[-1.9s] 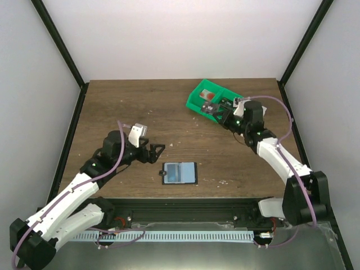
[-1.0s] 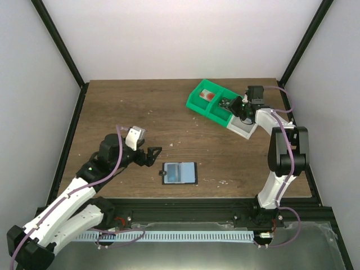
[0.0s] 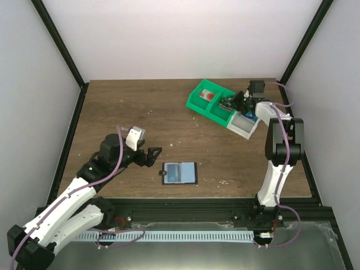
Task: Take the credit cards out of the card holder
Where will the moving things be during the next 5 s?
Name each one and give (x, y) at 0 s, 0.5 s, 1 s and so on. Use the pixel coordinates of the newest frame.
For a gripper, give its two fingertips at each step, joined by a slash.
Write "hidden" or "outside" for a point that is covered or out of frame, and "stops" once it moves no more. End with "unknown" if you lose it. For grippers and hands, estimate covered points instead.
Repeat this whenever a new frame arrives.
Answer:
left gripper: (162, 148)/(145, 141) (162, 148)/(146, 141) (163, 149)/(146, 142) (163, 149)/(146, 142) (163, 149)/(146, 142) (162, 148)/(145, 142) (163, 145)/(152, 144) (166, 153)/(161, 157) (169, 163)/(166, 168) (172, 165)/(167, 169) (175, 164)/(168, 170)
right gripper: (230, 101)/(231, 102) (230, 102)/(230, 103) (231, 101)/(231, 102) (230, 101)/(231, 102) (230, 99)/(232, 102) (232, 99)/(237, 105) (226, 112)/(231, 118) (217, 131)/(221, 136) (202, 151)/(205, 155) (189, 162)/(193, 165) (179, 167)/(184, 170)

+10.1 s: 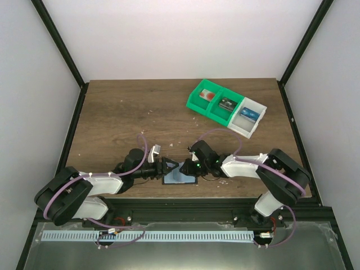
left gripper: (179, 164)/(170, 171) (180, 165)/(170, 171) (181, 165)/(172, 170) (183, 165)/(175, 170) (184, 165)/(177, 170) (184, 166)/(177, 171) (181, 166)/(174, 170) (179, 166)/(174, 170) (179, 168)/(175, 171) (179, 169)/(177, 171) (180, 169)/(178, 170)
right gripper: (179, 170)/(183, 172) (187, 165)/(190, 169) (190, 170)/(192, 173) (190, 170)/(192, 173) (190, 170)/(192, 173) (191, 170)/(193, 172) (190, 168)/(192, 171) (188, 168)/(190, 171) (186, 170)/(189, 172) stops

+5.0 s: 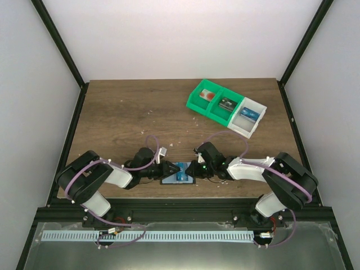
blue credit card: (182, 172) (182, 172) (180, 170) (172, 165) (173, 165) (177, 171) (178, 175) (179, 176) (182, 174) (202, 151) (223, 128)
left gripper: (181, 169)/(178, 170) (179, 170)/(178, 171) (178, 169)/(178, 170) (170, 165)/(169, 166) (170, 164)/(169, 165) (174, 170)/(174, 171) (175, 172)/(175, 173) (176, 170)/(174, 172) (176, 167)/(173, 169) (173, 163)/(166, 161) (170, 159)/(160, 154)
right gripper: (185, 172)/(187, 173) (185, 172)/(187, 173) (185, 172)/(187, 173) (186, 172)/(188, 173) (184, 159)/(187, 163) (183, 162)/(188, 165) (180, 165)/(185, 167) (179, 166)/(183, 169) (182, 166)/(183, 167) (201, 148)/(202, 149) (219, 130)/(221, 131)

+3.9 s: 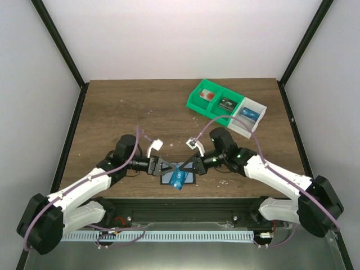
blue credit card: (179, 177) (200, 154) (220, 131) (241, 108) (248, 112) (249, 113) (249, 112) (248, 111) (248, 112) (249, 113) hidden
left gripper: (176, 167)/(174, 170) (173, 163)/(167, 162) (170, 160)/(161, 155) (168, 156)/(154, 147) (169, 159)/(155, 148) (168, 159)/(154, 148) (167, 159)/(153, 147) (167, 159)/(153, 147) (167, 158)/(153, 147) (167, 156)/(152, 148) (167, 154)/(151, 149)
right gripper: (179, 168)/(181, 169) (198, 150)/(200, 151) (217, 132)/(219, 133) (236, 114)/(237, 115) (247, 111)/(248, 113) (245, 114)/(246, 115) (246, 111)/(247, 113) (245, 111)/(247, 113) (244, 106)/(247, 111) (243, 102)/(247, 108) (235, 105)/(240, 111)

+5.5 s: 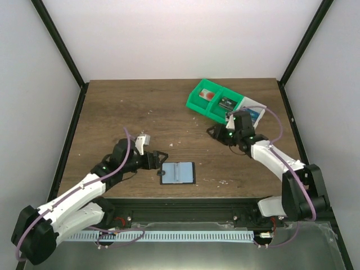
left gripper: (168, 155)/(160, 157) (170, 161)/(165, 171) (170, 163)/(165, 172) (171, 167)/(166, 175) (172, 164)/(166, 172) (178, 169)/(170, 175) (176, 169)/(169, 175) (174, 168)/(167, 174) stops
right gripper: (206, 130)/(211, 135) (179, 162)/(184, 165) (172, 170)/(177, 171) stops

